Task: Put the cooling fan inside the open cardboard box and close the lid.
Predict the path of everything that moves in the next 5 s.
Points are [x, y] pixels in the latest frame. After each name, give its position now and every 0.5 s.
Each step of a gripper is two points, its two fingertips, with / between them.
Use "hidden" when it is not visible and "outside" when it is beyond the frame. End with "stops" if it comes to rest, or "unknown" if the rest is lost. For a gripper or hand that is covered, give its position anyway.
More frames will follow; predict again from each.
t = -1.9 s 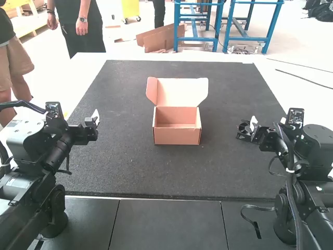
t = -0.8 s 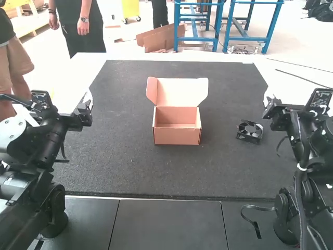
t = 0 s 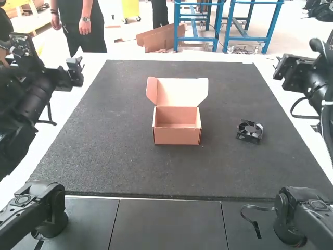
black cooling fan: [250, 132] [250, 132] [250, 132] [250, 132] [250, 132] [250, 132] [250, 132] [250, 132] [251, 133] [252, 134] [255, 119]
robot's left gripper: [44, 52]/[79, 53] [62, 51]/[93, 53] [73, 81]/[101, 84] [92, 77]/[119, 78] [96, 76]/[122, 77] [96, 75]/[122, 75] [96, 73]/[122, 74] [97, 73]/[123, 74] [97, 74]/[122, 74] [96, 74]/[122, 75] [95, 75]/[121, 77]
robot's right gripper: [278, 58]/[312, 61] [266, 66]/[295, 70] [254, 96]/[281, 99] [262, 112]/[287, 119] [256, 124]/[280, 130] [257, 128]/[280, 133] [261, 131]/[284, 137] [262, 133]/[282, 138] [263, 136]/[274, 139] [264, 136]/[264, 136] [268, 124]/[268, 124]

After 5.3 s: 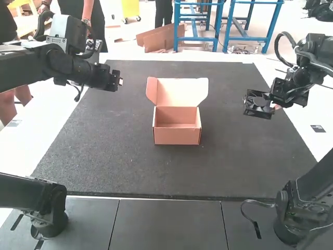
black cooling fan: [259, 104] [243, 80] [200, 72] [187, 87] [183, 98] [179, 109] [177, 120] [178, 126] stops
robot's left gripper: [93, 80]/[119, 82] [87, 86]/[114, 90] [74, 85]/[102, 89] [73, 83]/[101, 87] [73, 81]/[101, 85] [73, 79]/[101, 83] [73, 77]/[101, 81] [77, 77]/[105, 81] [86, 78]/[111, 82] [95, 71]/[119, 75] [110, 70]/[132, 74]
robot's right gripper: [273, 107]/[273, 107] [258, 84]/[258, 84] [215, 75]/[215, 75] [200, 89]/[200, 89] [186, 99]/[186, 99] [188, 110]/[188, 110] [187, 118]/[188, 118] [172, 92]/[191, 96] [198, 62]/[219, 65] [202, 66]/[222, 68] [199, 68]/[217, 71]

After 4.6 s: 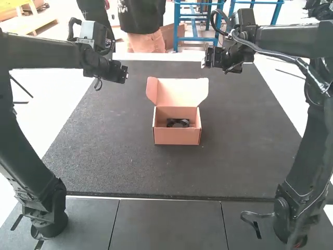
robot's left gripper: [100, 72]/[123, 76] [111, 71]/[133, 74] [117, 75]/[138, 78] [129, 80]/[150, 82] [130, 81]/[151, 83] [130, 83]/[150, 84] [130, 83]/[151, 84] [132, 84]/[153, 85] [131, 81]/[152, 82] [133, 84]/[154, 84] [135, 95]/[155, 94]
robot's right gripper: [203, 66]/[223, 68] [197, 70]/[216, 74] [194, 73]/[212, 78] [194, 77]/[211, 83] [197, 79]/[206, 82] [200, 80]/[203, 81] [202, 82]/[202, 82] [198, 84]/[198, 84] [199, 89]/[199, 89] [201, 93]/[201, 93] [201, 97]/[201, 97]

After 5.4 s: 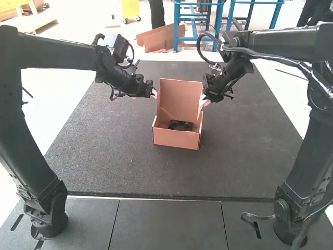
robot's left gripper: [134, 97]/[155, 96] [142, 109]/[161, 108] [119, 79]/[141, 81] [110, 86]/[134, 89] [125, 93]/[147, 98] [128, 90]/[150, 93] [135, 91]/[156, 94] [137, 92]/[158, 94] [139, 98]/[159, 99] [134, 116]/[154, 118] [124, 103]/[146, 108]
robot's right gripper: [201, 104]/[201, 104] [202, 113]/[202, 113] [204, 113]/[204, 113] [202, 99]/[202, 99] [201, 97]/[201, 97] [201, 95]/[201, 95] [201, 96]/[201, 96] [202, 98]/[202, 98] [202, 108]/[202, 108] [203, 116]/[203, 116] [204, 117]/[209, 117]

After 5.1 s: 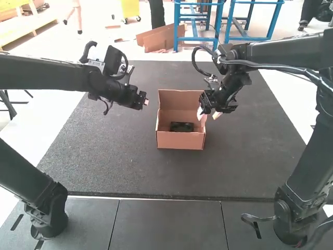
cardboard box with hinged lid: [181, 119] [181, 119] [181, 119] [181, 123] [181, 126] [181, 129] stops
robot's left gripper: [124, 98]/[146, 102] [124, 75]/[147, 79] [139, 69]/[161, 73] [150, 82]/[172, 88] [152, 99]/[173, 106] [147, 115]/[168, 123] [145, 98]/[166, 105] [132, 47]/[156, 50] [102, 60]/[129, 68] [91, 83]/[118, 94] [87, 104]/[114, 114]
robot's right gripper: [200, 117]/[213, 116] [202, 93]/[222, 92] [230, 79]/[254, 78] [232, 77]/[256, 76] [232, 78]/[256, 77] [232, 80]/[255, 80] [231, 84]/[255, 85] [231, 72]/[255, 73] [240, 73]/[266, 72] [257, 79]/[288, 78] [253, 110]/[283, 107]

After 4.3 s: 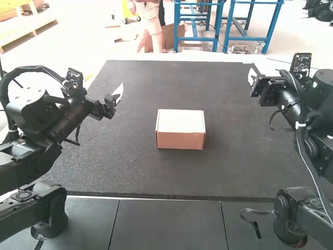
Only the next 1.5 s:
robot's left gripper: [93, 76]/[121, 86] [87, 98]/[115, 109] [81, 114]/[108, 120] [73, 115]/[100, 117]
robot's right gripper: [251, 73]/[280, 72] [256, 100]/[287, 97] [252, 120]/[280, 120] [255, 120]/[284, 121]

